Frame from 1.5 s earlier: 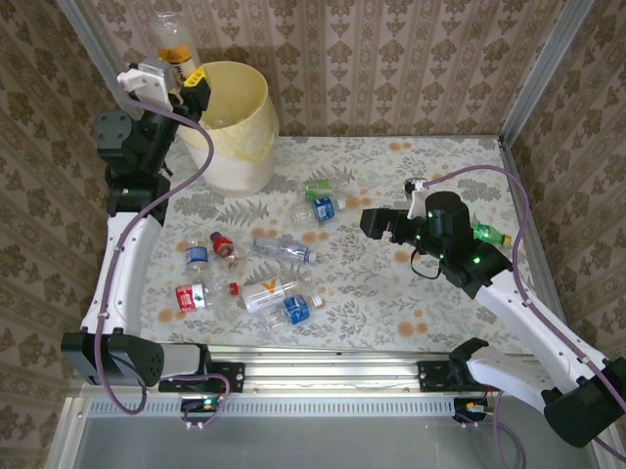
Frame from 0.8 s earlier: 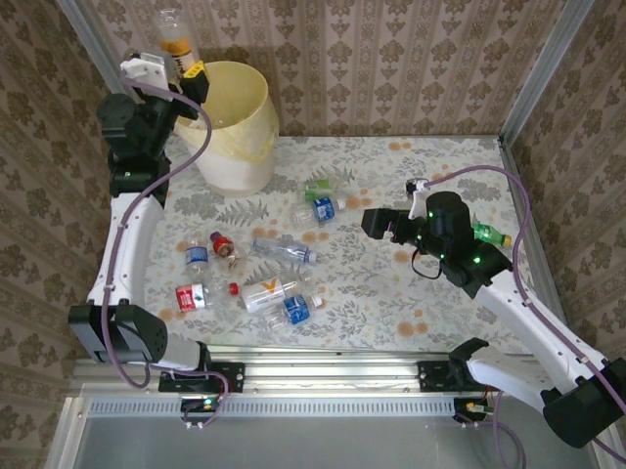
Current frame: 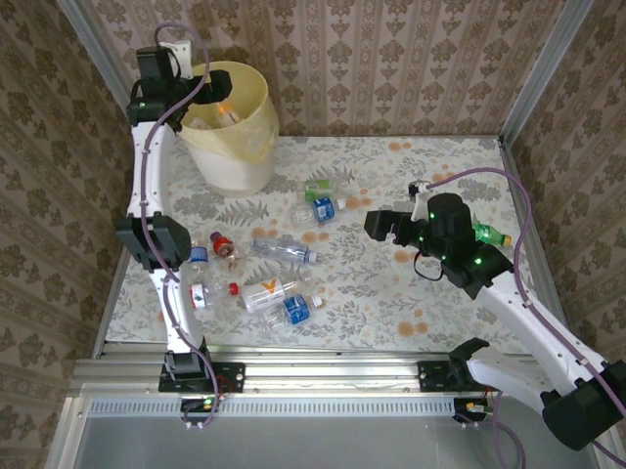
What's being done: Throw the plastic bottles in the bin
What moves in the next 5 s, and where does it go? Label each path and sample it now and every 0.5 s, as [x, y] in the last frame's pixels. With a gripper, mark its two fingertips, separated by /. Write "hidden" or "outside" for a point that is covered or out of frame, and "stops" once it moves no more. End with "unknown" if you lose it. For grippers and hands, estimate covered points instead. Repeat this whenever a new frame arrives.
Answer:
green bottle with yellow cap: [479, 233] [479, 233] [479, 233] [479, 233] [479, 233] [478, 233] [477, 234] [458, 218] [434, 196] [424, 175] [414, 167]
robot's left gripper: [192, 81]/[225, 78] [167, 41]/[210, 44] [211, 70]/[252, 83] [214, 86]/[256, 108] [208, 99]/[250, 123] [206, 99]/[248, 122] [227, 102]/[268, 127] [255, 118]/[291, 143] [279, 143]/[309, 166] [302, 160]/[328, 183] [331, 172]/[350, 194]
robot's right gripper: [368, 215]/[398, 216] [380, 224]/[412, 233] [415, 217]/[443, 238] [462, 214]/[478, 245] [470, 217]/[481, 249] [469, 219]/[479, 248] [469, 228]/[477, 248] [445, 218]/[454, 234] [425, 187]/[436, 201] [414, 165]/[426, 177] [402, 160]/[413, 169]

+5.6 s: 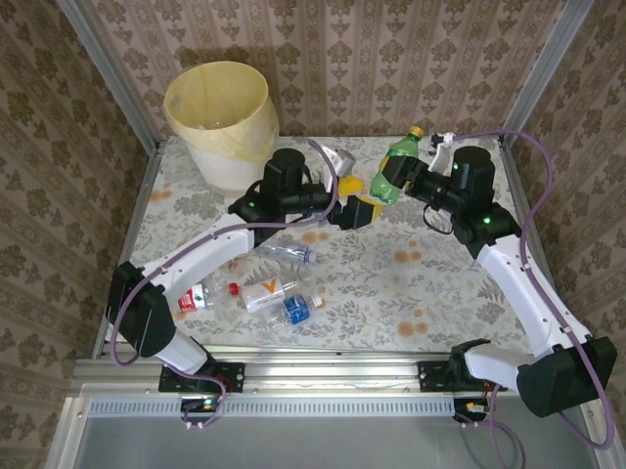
green bottle with yellow cap: [396, 167] [391, 168] [388, 168] [388, 167] [388, 166] [376, 160] [346, 147] [314, 135] [258, 107] [206, 78] [194, 63]
robot's left gripper: [364, 186]/[380, 207] [376, 187]/[389, 205] [380, 188]/[389, 201] [380, 189]/[389, 201] [380, 188]/[389, 200] [370, 181]/[379, 194] [340, 166]/[351, 178] [310, 156]/[324, 168] [254, 128]/[273, 140] [204, 97]/[229, 106] [194, 83]/[219, 90]
robot's right gripper: [383, 163]/[394, 169] [376, 166]/[387, 172] [373, 166]/[385, 172] [373, 166]/[385, 171] [367, 167]/[385, 174] [369, 170]/[391, 177] [370, 175]/[393, 180] [372, 181]/[395, 185] [372, 185]/[395, 189] [371, 188]/[395, 193] [371, 193]/[396, 197]

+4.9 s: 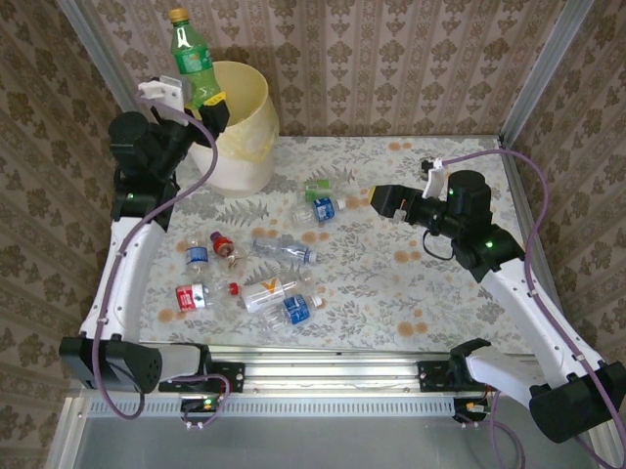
green bottle with yellow cap: [196, 65] [187, 51] [203, 70] [238, 122] hidden hidden hidden hidden hidden hidden hidden
blue-label bottle with white cap: [317, 211] [317, 211] [317, 211] [317, 211] [317, 211] [317, 211] [317, 211] [318, 210] [319, 209] [308, 188] [277, 136]
robot's left gripper: [196, 87]/[221, 94] [187, 72]/[212, 77] [187, 78]/[214, 74] [186, 81]/[223, 79] [271, 148]/[302, 170] [301, 189]/[323, 204] [304, 199]/[323, 212] [304, 205]/[321, 218] [304, 212]/[320, 223] [309, 215]/[320, 223] [313, 192]/[324, 200]
robot's right gripper: [371, 191]/[396, 195] [371, 194]/[396, 198] [372, 195]/[397, 199] [372, 200]/[397, 206] [365, 212]/[391, 226] [374, 209]/[400, 223] [378, 210]/[404, 223] stops

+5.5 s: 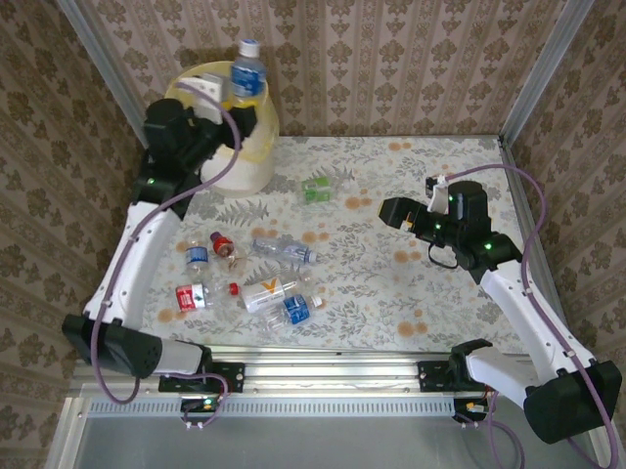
blue-label bottle with white cap: [246, 84] [206, 48] hidden hidden hidden hidden [241, 111] stops
clear bottle with light green label: [323, 189] [323, 189] [323, 189] [323, 189] [323, 189] [323, 189] [323, 189] [323, 188] [324, 188] [322, 186] [317, 157]
robot's left gripper: [239, 99]/[255, 104] [191, 57]/[209, 60] [186, 111]/[222, 106] [200, 77]/[242, 84] [281, 113]/[309, 134] [306, 149]/[329, 169] [308, 164]/[330, 182] [307, 181]/[328, 198] [306, 194]/[324, 209] [308, 198]/[320, 207] [303, 170]/[317, 180]
robot's right gripper: [381, 208]/[406, 218] [380, 207]/[405, 217] [382, 207]/[406, 217] [382, 207]/[406, 217] [384, 209]/[409, 219] [385, 211]/[410, 221] [387, 214]/[412, 224] [386, 219]/[411, 230] stops

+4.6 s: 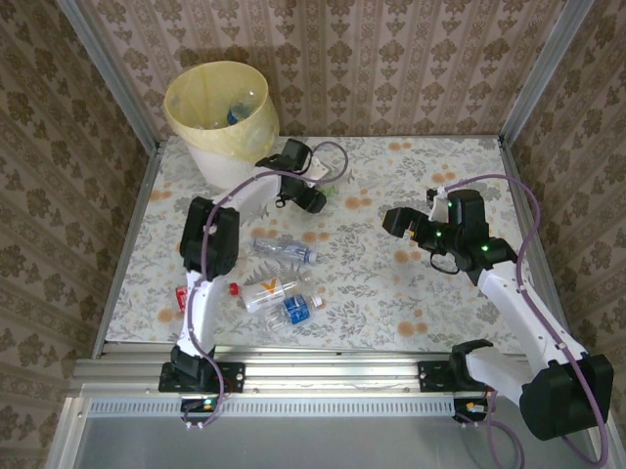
clear bottle with light green label: [322, 186] [316, 149] [244, 122] [187, 97] [189, 81] [191, 66] [215, 99] [228, 118] stops
robot's left gripper: [307, 195]/[320, 204] [301, 161]/[316, 171] [248, 128]/[269, 137] [178, 119]/[204, 121] [182, 118]/[206, 120] [185, 95]/[209, 97] [191, 105]/[228, 104] [168, 87]/[211, 87] [187, 105]/[229, 109] [179, 139]/[220, 141] [167, 186]/[206, 179]

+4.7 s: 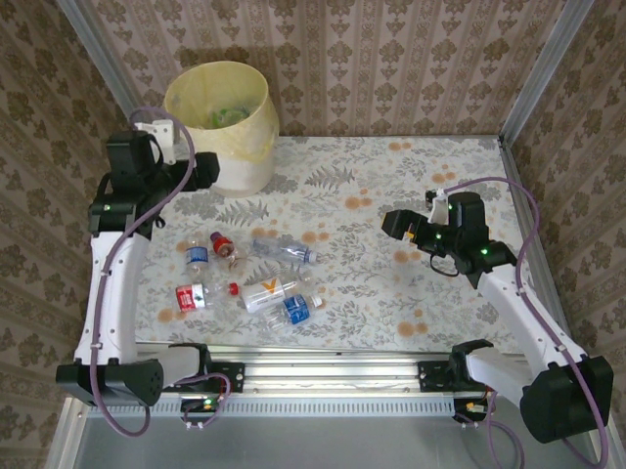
blue-label bottle with blue cap: [197, 257] [197, 257] [197, 257] [197, 257] [197, 257] [197, 256] [197, 255] [192, 242] [188, 196] [196, 139] [197, 104]
robot's left gripper: [170, 161]/[211, 159] [167, 204]/[204, 194] [176, 240]/[210, 226] [182, 256]/[212, 243] [183, 263]/[208, 253] [187, 263]/[207, 255] [190, 256]/[205, 251] [184, 240]/[198, 235] [179, 191]/[193, 187] [192, 137]/[204, 135] [194, 100]/[208, 100]

